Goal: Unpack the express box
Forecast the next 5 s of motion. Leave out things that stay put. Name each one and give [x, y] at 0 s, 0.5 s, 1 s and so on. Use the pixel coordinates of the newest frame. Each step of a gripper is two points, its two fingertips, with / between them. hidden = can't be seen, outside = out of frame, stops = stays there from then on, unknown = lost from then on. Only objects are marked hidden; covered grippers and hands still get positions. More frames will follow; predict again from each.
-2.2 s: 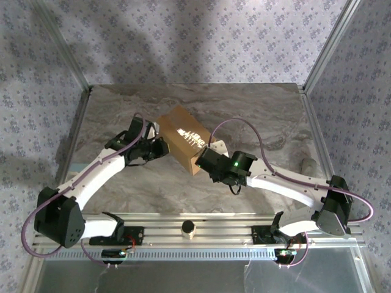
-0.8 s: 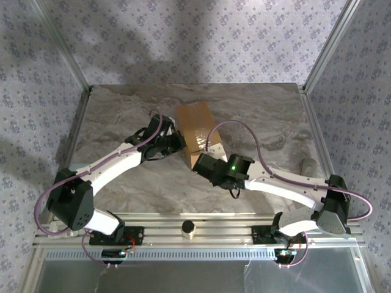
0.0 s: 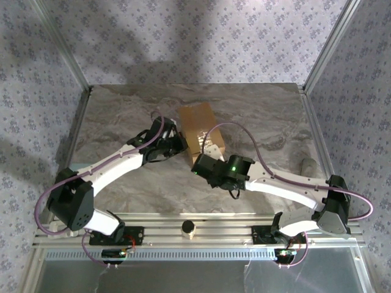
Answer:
brown cardboard box: [202, 134] [208, 137] [203, 137] [202, 137] [201, 138] [201, 138] [201, 138] [201, 139] [199, 138] [195, 138] [193, 138]
yellow utility knife: hidden hidden hidden hidden hidden hidden [222, 146] [228, 137] hidden hidden hidden
robot's left gripper: [187, 145]/[187, 145] [189, 145]/[189, 145] [184, 140]/[184, 140] [192, 125]/[192, 125] [194, 126]/[194, 126] [193, 125]/[193, 125] [195, 119]/[195, 119] [177, 125]/[177, 125] [177, 130]/[177, 130] [177, 126]/[177, 126] [170, 124]/[170, 124]
robot's right gripper: [213, 174]/[222, 170] [209, 177]/[217, 173] [205, 177]/[213, 172] [203, 177]/[211, 172] [204, 179]/[212, 174] [213, 184]/[221, 180] [220, 178]/[229, 175] [235, 150]/[244, 150] [224, 148]/[232, 148] [215, 153]/[223, 154] [220, 151]/[228, 152]

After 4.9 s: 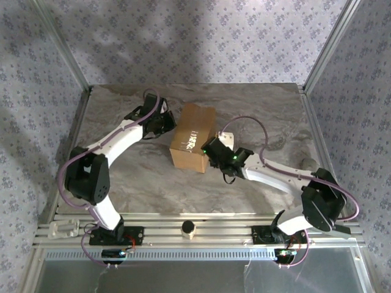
brown cardboard box: [193, 138] [193, 138] [193, 138] [194, 139] [198, 141] [193, 143] [189, 144] [189, 145] [189, 145] [192, 148] [192, 150]
yellow utility knife: hidden hidden [229, 89] [217, 88] [228, 102] hidden hidden hidden [227, 101] [221, 112] [224, 117]
robot's left gripper: [173, 125]/[173, 125] [160, 136]/[160, 136] [164, 158]/[164, 158] [174, 162]/[174, 162] [170, 155]/[170, 155] [158, 143]/[158, 143] [154, 139]/[154, 139] [149, 148]/[149, 148] [162, 156]/[162, 156] [165, 149]/[165, 149] [165, 130]/[166, 129]
robot's right gripper: [216, 155]/[224, 156] [234, 130]/[242, 131] [226, 102]/[233, 103] [212, 100]/[219, 100] [225, 112]/[233, 112] [225, 133]/[233, 133] [225, 144]/[233, 145] [236, 131]/[244, 132] [225, 113]/[233, 113] [219, 125]/[227, 125] [222, 134]/[230, 134]

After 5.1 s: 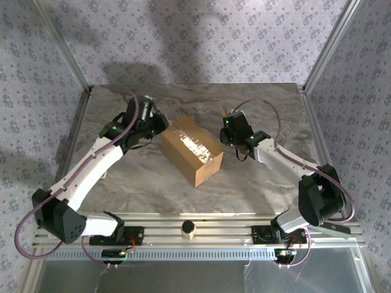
yellow utility knife: [225, 118] hidden hidden hidden [235, 140] [227, 156] [227, 162] [227, 166] stops
robot's left gripper: [164, 123]/[165, 122] [160, 107]/[162, 106] [167, 102]/[168, 100] [160, 113]/[163, 109] [166, 123]/[169, 121] stops
robot's right gripper: [224, 134]/[232, 134] [232, 133]/[240, 134] [233, 134]/[241, 135] [233, 140]/[241, 140] [236, 160]/[245, 159] [232, 176]/[241, 174] [234, 184]/[243, 181] [234, 187]/[243, 184] stops

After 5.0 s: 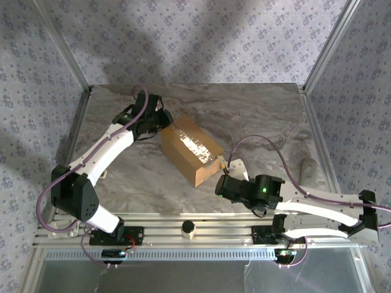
robot's left gripper: [166, 122]/[170, 119] [166, 122]/[170, 119] [166, 122]/[170, 119] [155, 114]/[159, 112] [161, 116]/[165, 114] [170, 120]/[173, 119] [172, 119]/[175, 118] stops

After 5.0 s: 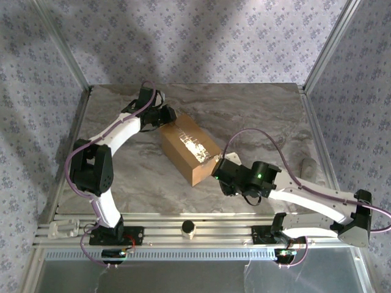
brown cardboard box: [189, 149] [190, 149] [191, 148] [191, 148] [192, 147] [191, 146] [189, 144] [189, 144] [189, 144] [190, 143] [196, 140]
robot's left gripper: [173, 119]/[175, 117] [174, 118]/[177, 117] [176, 117]/[178, 115] [178, 116]/[180, 115] [177, 116]/[179, 114] [174, 116]/[181, 112] [168, 113]/[175, 108] [160, 110]/[166, 105] [145, 125]/[151, 121] [171, 156]/[177, 154] [178, 151]/[183, 149]

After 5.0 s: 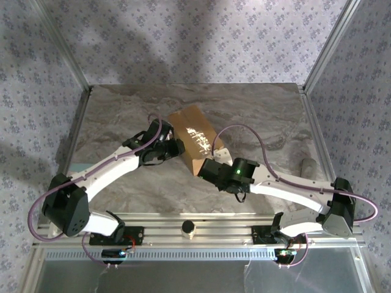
brown cardboard box: [196, 140] [199, 139] [201, 139] [205, 139] [207, 138] [210, 139] [211, 139] [211, 140] [210, 140] [203, 141] [194, 142]
robot's left gripper: [178, 151]/[183, 149] [181, 150]/[186, 147] [183, 150]/[188, 147] [185, 148]/[190, 145] [185, 147]/[190, 144] [185, 147]/[190, 144] [185, 147]/[190, 144] [191, 153]/[196, 150] [194, 154]/[199, 151] [190, 161]/[197, 159] [171, 147]/[179, 145]
robot's right gripper: [222, 177]/[231, 174] [222, 178]/[231, 175] [222, 178]/[230, 175] [222, 178]/[230, 175] [221, 180]/[230, 176] [221, 182]/[229, 179] [223, 183]/[231, 179] [229, 181]/[238, 177] [230, 181]/[238, 177] [227, 178]/[235, 175] [220, 175]/[227, 171]

